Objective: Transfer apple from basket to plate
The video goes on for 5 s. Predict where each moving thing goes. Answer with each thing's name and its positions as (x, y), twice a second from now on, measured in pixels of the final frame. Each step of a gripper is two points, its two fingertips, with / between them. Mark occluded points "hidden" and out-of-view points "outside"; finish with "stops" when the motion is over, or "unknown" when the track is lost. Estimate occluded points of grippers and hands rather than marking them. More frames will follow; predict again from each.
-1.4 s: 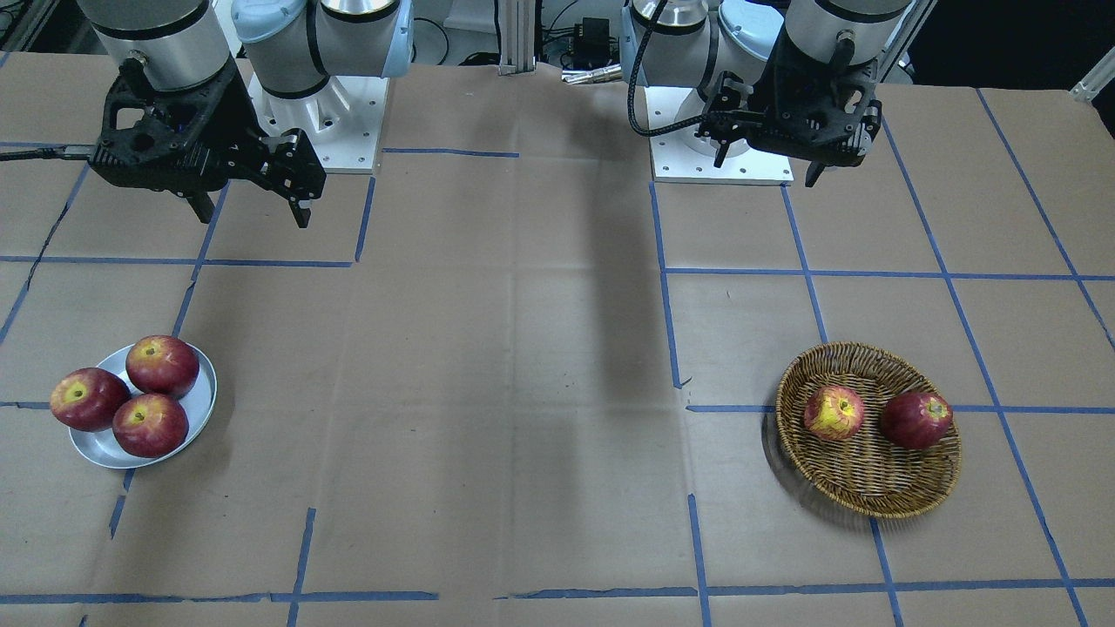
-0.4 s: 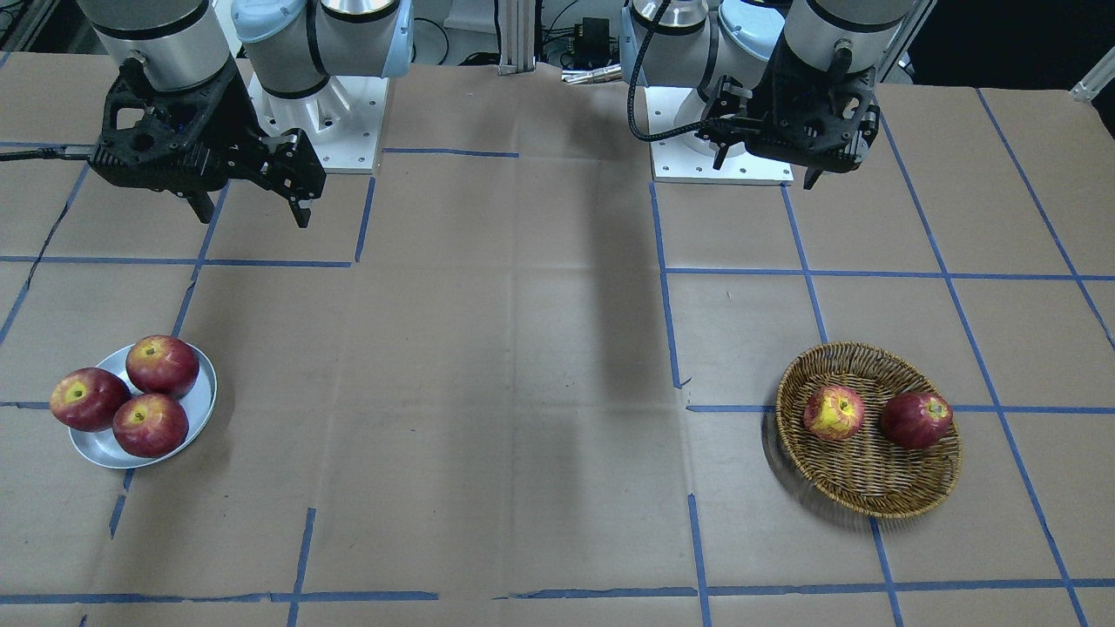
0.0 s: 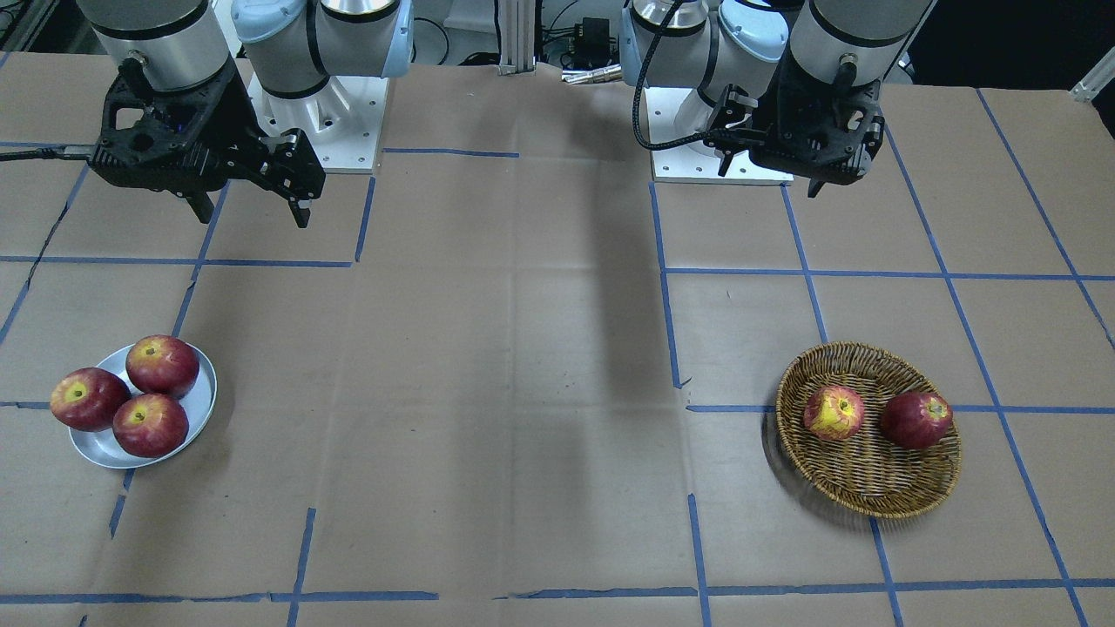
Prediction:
red-yellow apple: (834, 413) (834, 413) (834, 413) (834, 413) (834, 415) (833, 416) (761, 401) (687, 387) (591, 393) (509, 397) (509, 397)
robot's left gripper: (806, 194)/(725, 176) (843, 263)/(764, 242) (887, 361)/(816, 341) (888, 415)/(823, 395) (871, 417)/(811, 398) (848, 417)/(808, 404) (833, 402)/(797, 392) (698, 386)/(660, 380) (560, 395)/(525, 393) (532, 401)/(498, 399) (537, 402)/(490, 399)

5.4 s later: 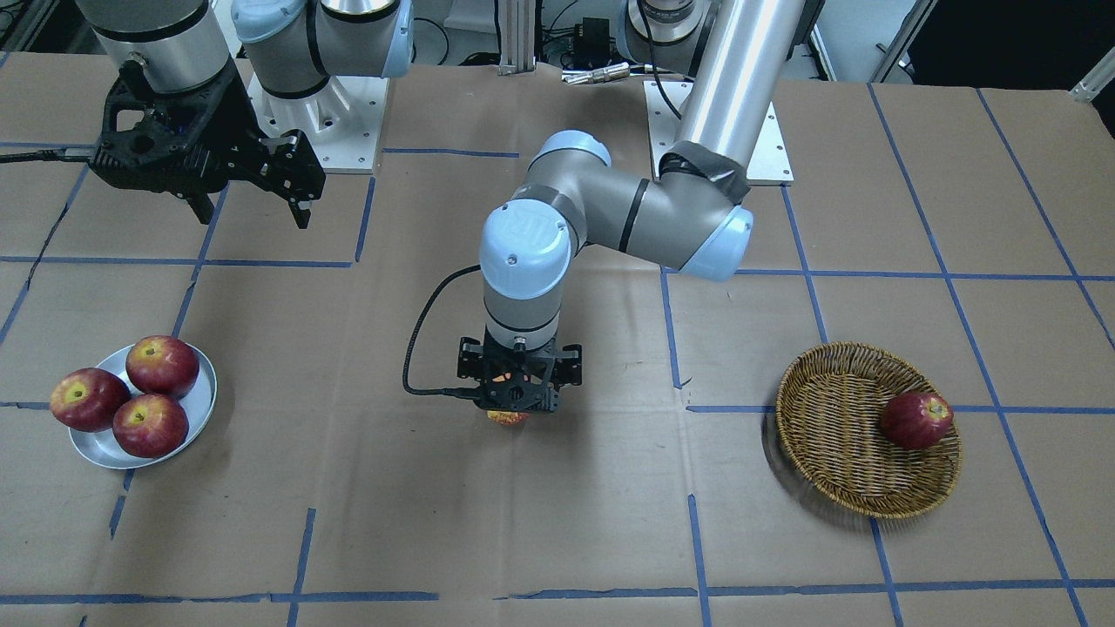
red-yellow apple: (509, 397) (509, 397) (509, 397) (509, 397) (509, 397) (509, 397) (486, 394) (366, 378) (246, 362) (177, 361) (129, 367)
robot's left gripper: (577, 380)/(510, 377) (725, 262)/(647, 257) (794, 196)/(715, 179) (796, 199)/(719, 178) (793, 200)/(717, 181) stops
robot's right gripper: (303, 222)/(215, 218) (304, 220)/(216, 216) (390, 263)/(304, 259) (506, 327)/(431, 322) (537, 379)/(471, 373) (542, 400)/(480, 393) (532, 404)/(486, 399) (507, 400)/(469, 396) (325, 365)/(279, 360) (135, 351)/(87, 352) (114, 371)/(70, 373)

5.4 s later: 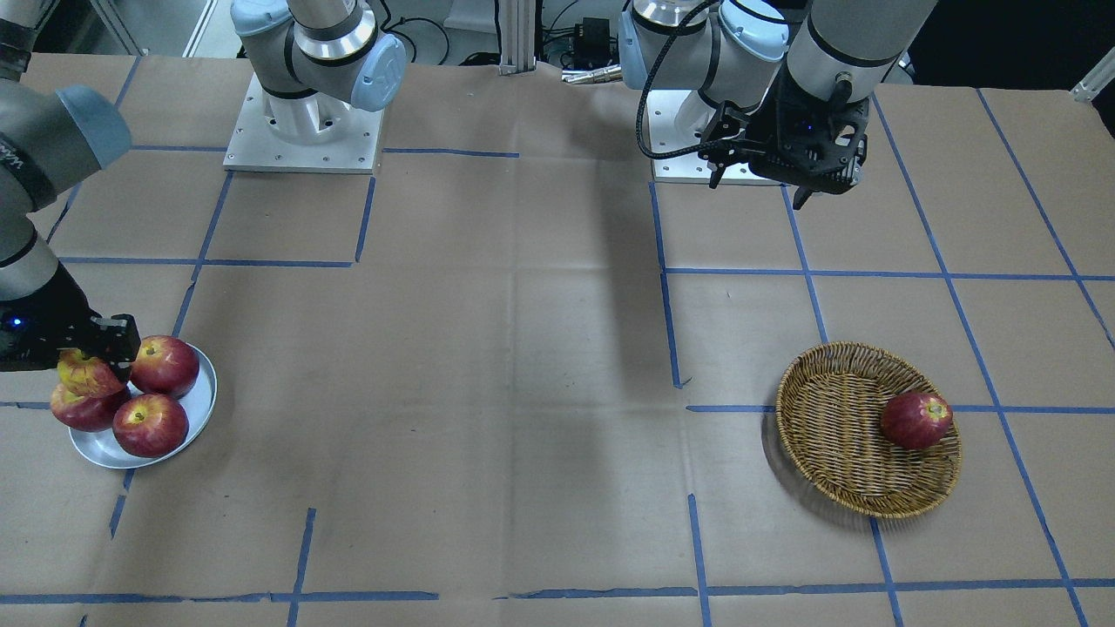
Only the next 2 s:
red-yellow apple: (91, 371) (102, 374) (113, 376) stops
robot's right gripper: (133, 377)/(91, 379) (136, 375)/(72, 378) (111, 372)/(24, 379) (197, 284)/(109, 285) (286, 234)/(199, 229)

